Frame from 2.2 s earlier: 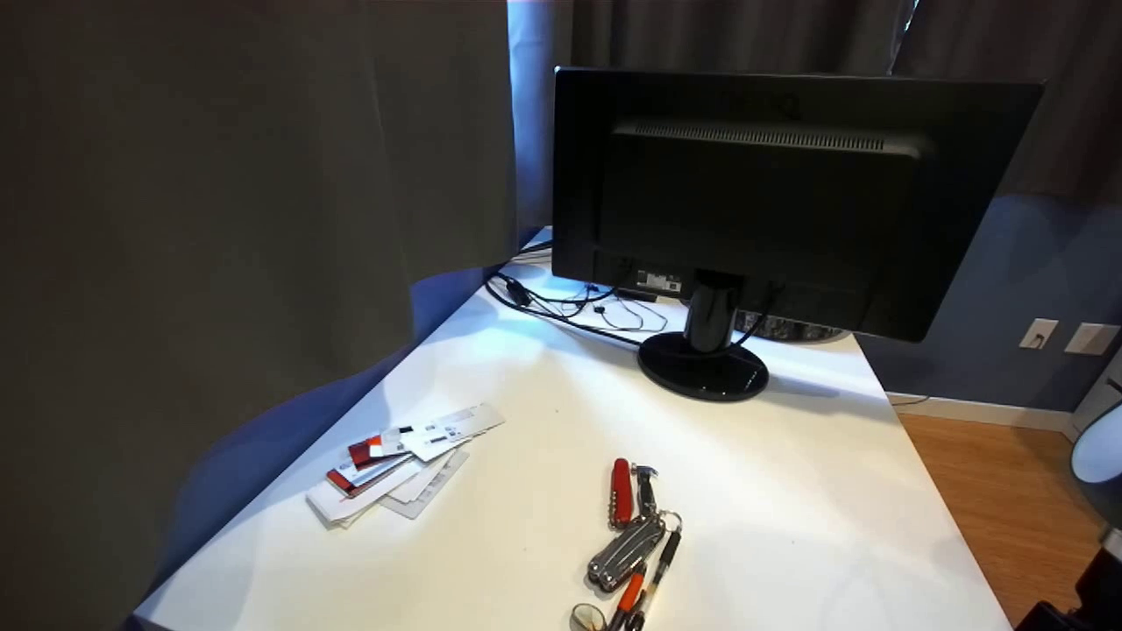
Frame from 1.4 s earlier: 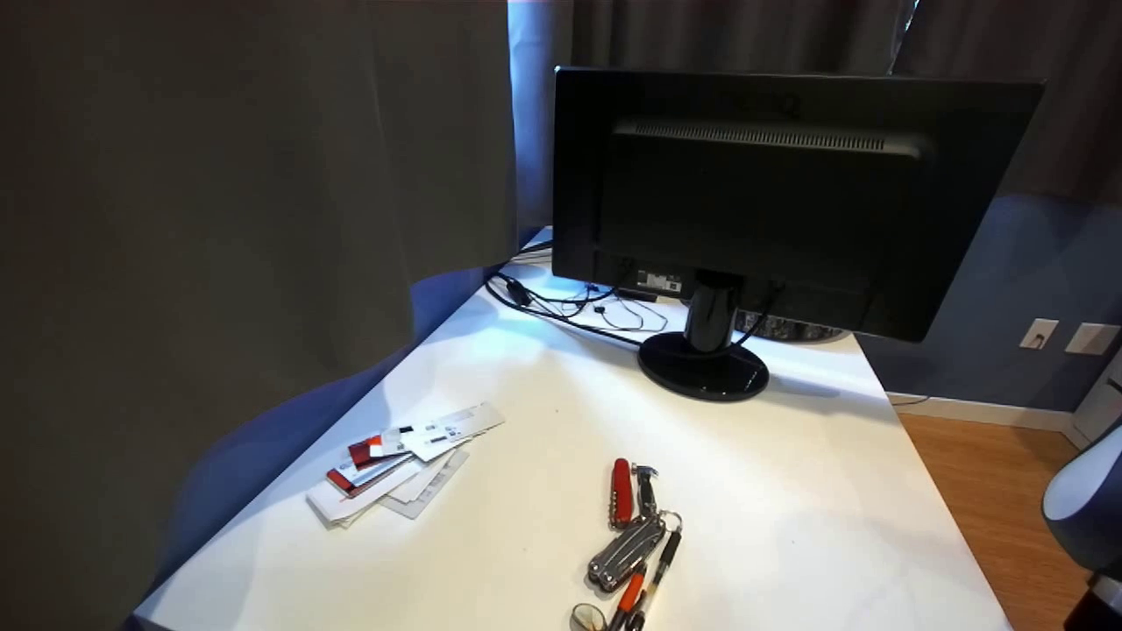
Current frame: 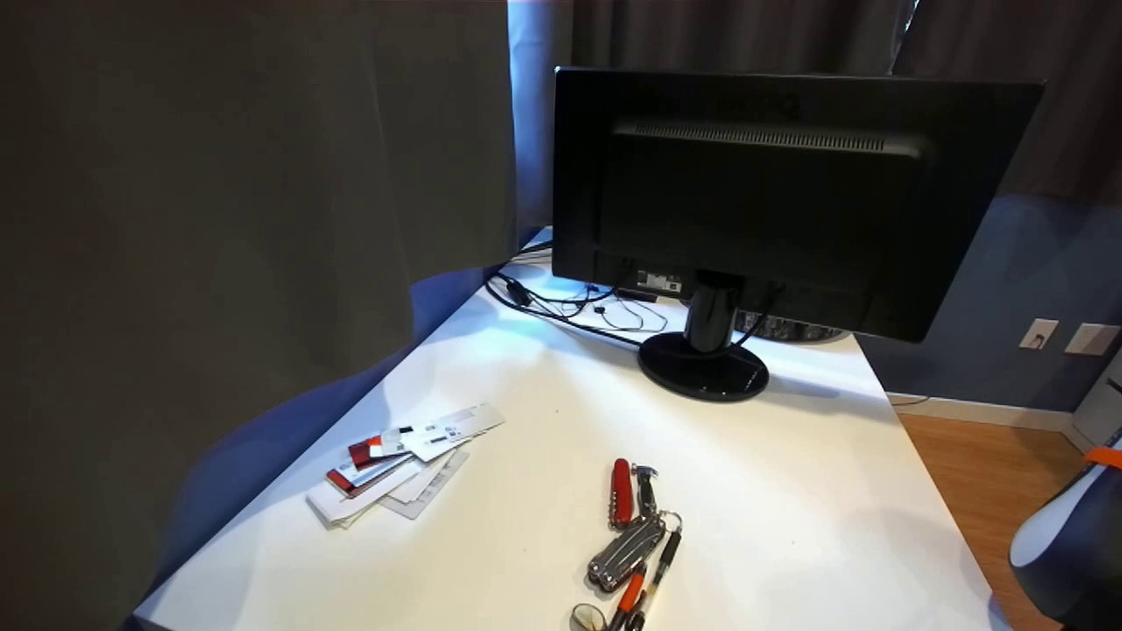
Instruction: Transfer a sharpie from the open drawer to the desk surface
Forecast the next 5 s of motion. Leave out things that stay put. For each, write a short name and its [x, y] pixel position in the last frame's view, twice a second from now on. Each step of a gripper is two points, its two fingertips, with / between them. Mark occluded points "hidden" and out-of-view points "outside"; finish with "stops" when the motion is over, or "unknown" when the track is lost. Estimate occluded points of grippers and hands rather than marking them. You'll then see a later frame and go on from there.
green sharpie marker: hidden hidden hidden hidden hidden hidden hidden hidden hidden [1076, 604] [1016, 577]
gripper: outside outside outside outside outside outside outside outside [1108, 593]/[1095, 590] [1101, 551]/[1090, 549] [1027, 535]/[1018, 532]

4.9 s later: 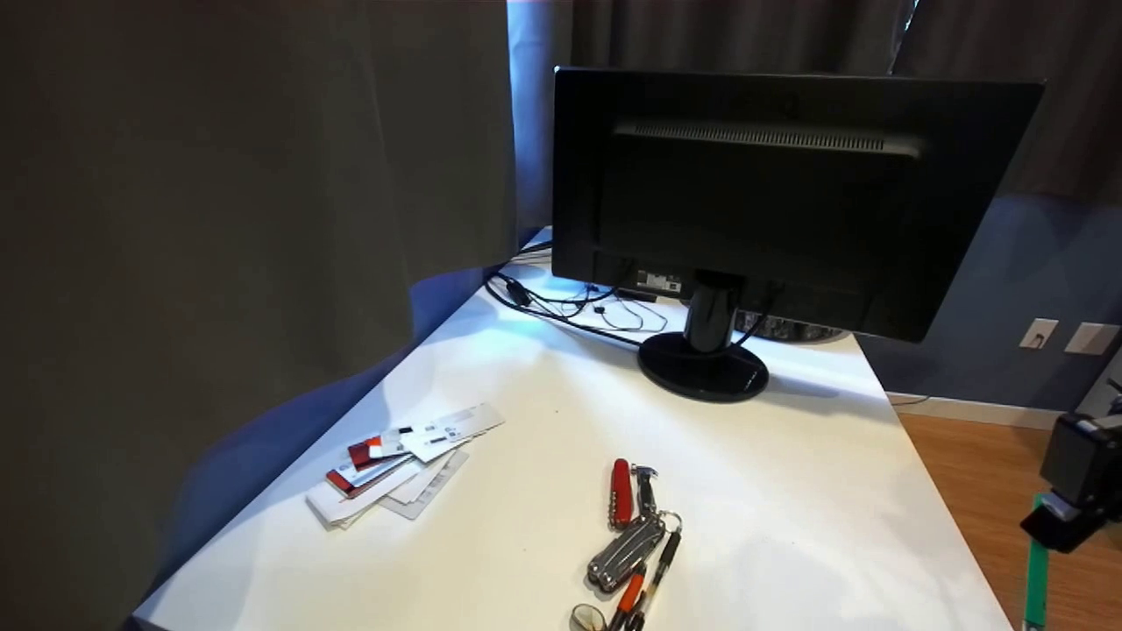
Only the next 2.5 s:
green sharpie marker: [1036, 578] [963, 573] [917, 573] [882, 580] stops
gripper: [1045, 541]/[1035, 538] [971, 538]/[963, 535] [924, 537]/[916, 533] [926, 526]/[889, 510] [983, 503]/[921, 479] [1058, 488]/[992, 461]

